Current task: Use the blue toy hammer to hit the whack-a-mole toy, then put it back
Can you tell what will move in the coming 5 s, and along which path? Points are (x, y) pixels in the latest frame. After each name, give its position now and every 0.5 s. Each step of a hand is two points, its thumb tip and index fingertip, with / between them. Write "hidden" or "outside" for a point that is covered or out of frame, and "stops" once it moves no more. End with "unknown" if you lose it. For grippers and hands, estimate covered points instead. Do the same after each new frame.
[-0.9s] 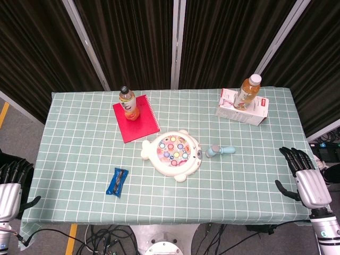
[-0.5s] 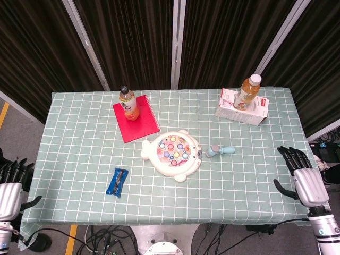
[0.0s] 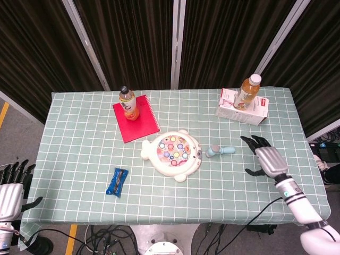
blue toy hammer: (220, 151) (220, 151) (220, 151) (220, 150) (220, 150) (219, 148) (209, 149) (194, 151) (192, 145) (187, 141) (180, 140)
right robot hand: (245, 169)/(241, 137) (227, 160)/(223, 141) (219, 155)/(216, 144) (217, 154)/(215, 144) (217, 153)/(215, 144) (215, 151)/(213, 142) (207, 151)/(203, 142) (193, 154)/(188, 145) (191, 147)/(186, 139) (185, 144)/(180, 135) (179, 143)/(174, 134)

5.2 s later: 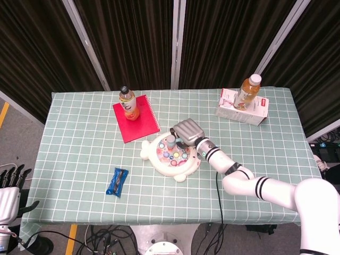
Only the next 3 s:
blue toy hammer: (178, 140) (171, 140) (177, 137) (222, 142) (221, 150) stops
right robot hand: (177, 143)/(172, 134) (169, 142)/(164, 134) (176, 139)/(171, 130) (218, 146)/(216, 136) (218, 153)/(216, 143) (219, 156)/(214, 145) (226, 154)/(221, 130)

